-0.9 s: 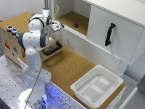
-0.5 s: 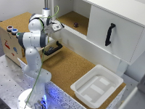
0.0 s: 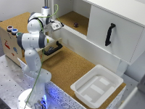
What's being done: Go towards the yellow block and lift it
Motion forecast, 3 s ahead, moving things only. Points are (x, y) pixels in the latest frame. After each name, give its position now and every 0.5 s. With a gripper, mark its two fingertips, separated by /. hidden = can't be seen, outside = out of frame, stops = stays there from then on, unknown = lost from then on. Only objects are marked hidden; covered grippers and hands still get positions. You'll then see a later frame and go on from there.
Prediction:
gripper: (50, 34)/(44, 36) (47, 32)/(40, 33) (44, 32)/(36, 31) (45, 33)/(38, 30) (47, 36)/(41, 33) (49, 38)/(43, 35) (50, 39)/(44, 37)

